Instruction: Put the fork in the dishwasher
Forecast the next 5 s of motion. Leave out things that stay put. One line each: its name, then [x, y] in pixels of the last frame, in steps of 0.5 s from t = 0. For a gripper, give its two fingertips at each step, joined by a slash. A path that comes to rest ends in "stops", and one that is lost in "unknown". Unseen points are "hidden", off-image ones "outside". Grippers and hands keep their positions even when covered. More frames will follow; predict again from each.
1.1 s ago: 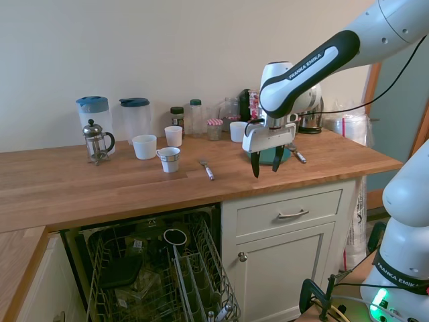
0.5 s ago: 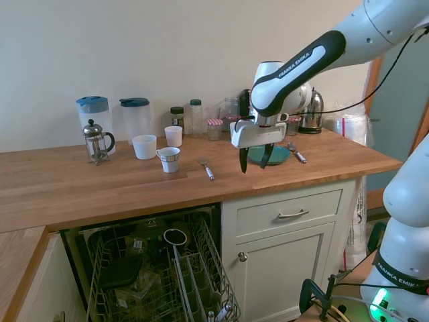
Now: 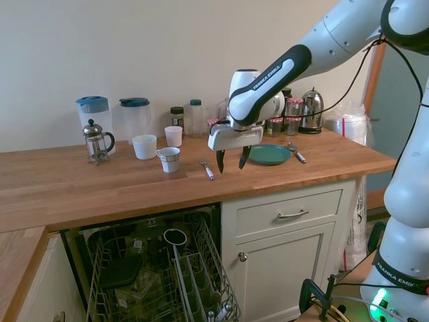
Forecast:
white-handled fork: [207, 170] [207, 170] [207, 170] [208, 170] [210, 170] [218, 166] [233, 150] [255, 173] [245, 195] [228, 223] [215, 240]
robot gripper: [221, 173]/[241, 169] [205, 174]/[225, 170] [202, 178]/[222, 174] [206, 177]/[219, 175] [211, 176]/[217, 174] [220, 171]/[224, 169] [239, 153]/[243, 151] [261, 164]/[263, 162] [249, 186]/[251, 182] [231, 214]/[233, 209] [216, 232]/[219, 228]

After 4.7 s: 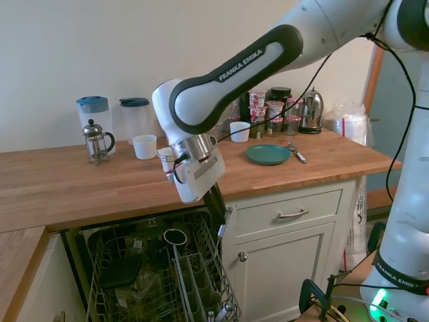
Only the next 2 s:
white-handled fork: [221, 233] [211, 247] [206, 256] [203, 262] [201, 262]
robot gripper: [223, 225]/[225, 221] [211, 238]/[214, 233] [205, 249]/[208, 244] [202, 257]/[205, 252] [200, 258]/[203, 253]

